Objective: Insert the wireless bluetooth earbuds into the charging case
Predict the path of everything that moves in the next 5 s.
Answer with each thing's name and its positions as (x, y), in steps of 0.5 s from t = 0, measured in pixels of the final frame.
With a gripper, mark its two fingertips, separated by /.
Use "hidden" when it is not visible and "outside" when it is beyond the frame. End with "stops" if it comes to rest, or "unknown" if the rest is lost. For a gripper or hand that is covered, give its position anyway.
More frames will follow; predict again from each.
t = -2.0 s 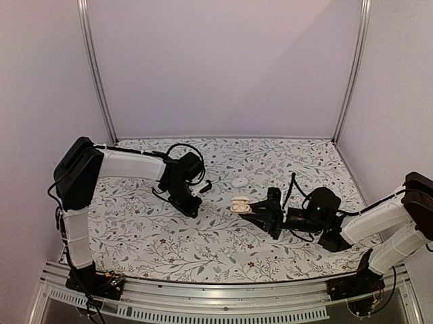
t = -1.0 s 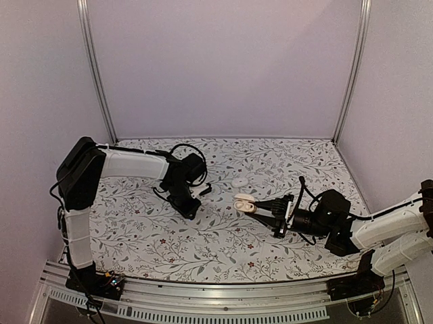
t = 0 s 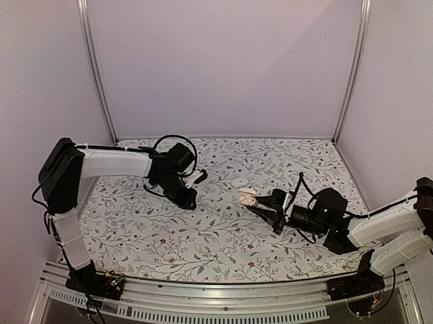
beige charging case: (247, 197) (239, 188) (235, 178) (234, 170) (232, 170) (231, 171) (231, 171) (231, 171) (232, 170) stops
robot's left gripper: (191, 206)/(194, 208) (193, 164)/(195, 165) (212, 157)/(214, 159) (224, 161)/(226, 163) (230, 164)/(232, 166) (231, 163)/(233, 165) (231, 163)/(233, 165) (231, 163)/(233, 165) (232, 163)/(234, 165) (231, 162)/(237, 167) (226, 157)/(234, 164)
robot's right gripper: (249, 205)/(251, 199) (240, 195)/(243, 190) (235, 186)/(238, 181) (231, 177)/(235, 173) (227, 178)/(231, 174) (226, 179)/(230, 175) (226, 179)/(230, 175) (226, 178)/(230, 174) stops

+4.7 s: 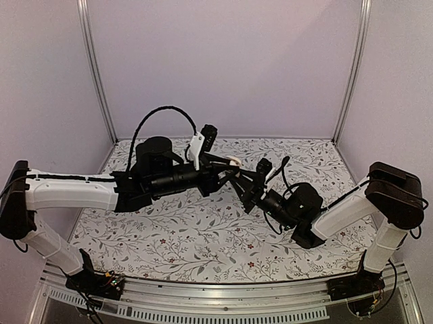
beige charging case: (233, 166) (233, 168) (232, 168) (229, 177) (226, 185) (225, 186) (224, 186) (224, 188) (223, 190) (221, 192) (219, 196)
beige earbud: hidden (231, 169) (229, 169) (225, 178) (222, 186) (222, 188) (221, 188) (221, 190) (221, 192) (220, 194) (219, 197)
robot's left gripper: (231, 162)/(237, 168) (222, 154)/(232, 162) (207, 150)/(217, 160) (201, 173)/(206, 191) (213, 185)/(216, 202) (216, 185)/(219, 200) (219, 187)/(222, 199) (220, 188)/(221, 193) (220, 189)/(221, 194) (216, 198)/(217, 202) (217, 201)/(217, 204)
robot's right gripper: (228, 175)/(232, 171) (229, 178)/(233, 173) (230, 177)/(234, 173) (228, 185)/(231, 180) (225, 195)/(227, 190) (224, 197)/(226, 191) (223, 197)/(225, 192) (223, 197)/(225, 192) (222, 200)/(224, 195) (221, 204)/(223, 198) (218, 205)/(220, 199)

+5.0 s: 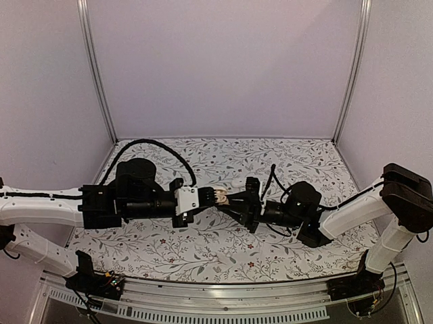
beige charging case: (219, 196) (238, 182) (246, 183) (250, 183) stops
beige earbud: (219, 197) (196, 280) hidden hidden hidden hidden hidden hidden hidden hidden hidden
robot's left gripper: (217, 200)/(217, 204) (209, 203)/(213, 217) (197, 268)/(199, 279) (193, 279)/(196, 289) (193, 260)/(196, 269) (184, 228)/(194, 237) (183, 241)/(189, 248) (181, 245)/(186, 252) (185, 245)/(188, 251) (183, 243)/(187, 248) (184, 239)/(187, 242)
robot's right gripper: (218, 205)/(220, 200) (239, 192)/(241, 187) (250, 192)/(253, 188) stops

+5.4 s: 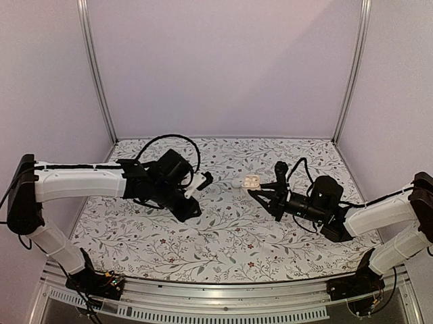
beige charging case: (251, 182) (242, 176) (235, 173) (235, 170) (235, 170) (236, 168) (238, 165) stops
robot's left gripper: (197, 211)/(199, 214) (216, 154)/(218, 157) (233, 161)/(235, 164) (238, 164)/(240, 166) (238, 164)/(240, 166) (238, 161)/(241, 163) (239, 158)/(241, 159) (241, 157)/(244, 158) (239, 157)/(243, 158) (239, 157)/(245, 159) (239, 157)/(246, 160)
robot's right gripper: (252, 192)/(254, 188) (240, 182)/(243, 178) (234, 182)/(236, 178) (232, 177)/(235, 172) (231, 178)/(234, 173) (232, 176)/(235, 171) (234, 173)/(238, 168) (236, 171)/(240, 166) stops

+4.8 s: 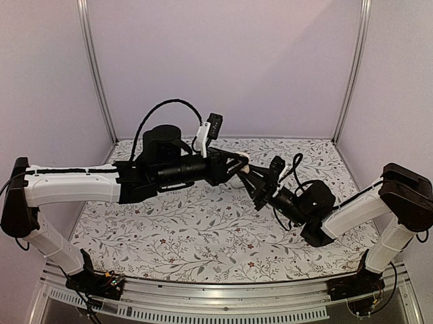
beige charging case: (241, 163) (241, 163) (243, 163) (242, 171) (252, 171) (267, 181) (267, 196) (262, 198) stops
white charging case: (239, 182) (239, 182) (239, 182) (239, 182) (239, 182) (239, 182) (239, 182) (239, 182) (239, 183) (236, 185) (234, 190)
robot's left gripper: (239, 157)/(246, 160) (238, 157)/(246, 160) (234, 153)/(243, 157) (209, 132)/(227, 150) (198, 152)/(217, 168) (195, 164)/(215, 175) (215, 166)/(232, 178) (229, 172)/(240, 182) (233, 178)/(242, 187) (235, 180)/(240, 186) (230, 189)/(233, 195)
robot's right gripper: (238, 171)/(242, 167) (238, 173)/(242, 168) (239, 172)/(243, 168) (242, 177)/(245, 171) (253, 176)/(255, 172) (270, 185)/(272, 184) (268, 196)/(271, 196) (264, 199)/(266, 199) (263, 199)/(266, 200) (264, 197)/(271, 198) (268, 185)/(277, 186)

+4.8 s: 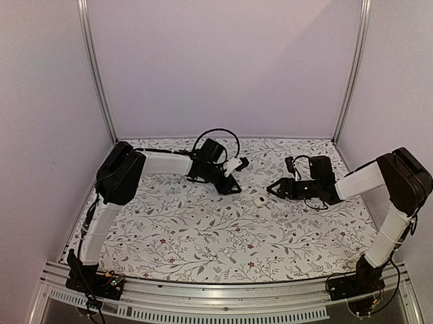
white charging case: (235, 188) (234, 194) (236, 200) (244, 201) (245, 197) (246, 194) (247, 193) (247, 192) (249, 191) (250, 190) (249, 179)
robot's left gripper: (235, 184)/(239, 190) (222, 190)/(225, 198) (235, 197)/(237, 208) (239, 193)/(241, 205) (240, 189)/(243, 201) (242, 188)/(245, 199) (242, 187)/(246, 199) (229, 179)/(239, 207) (234, 175)/(244, 207) (247, 176)/(254, 204) (242, 165)/(250, 190)
robot's right gripper: (268, 189)/(278, 190) (267, 188)/(273, 188) (263, 195)/(266, 194) (256, 203)/(258, 201) (254, 201)/(256, 200) (252, 195)/(253, 194) (252, 191)/(252, 191) (252, 191)/(251, 190) (261, 185)/(257, 184) (258, 188)/(255, 189) (254, 170)/(253, 170)

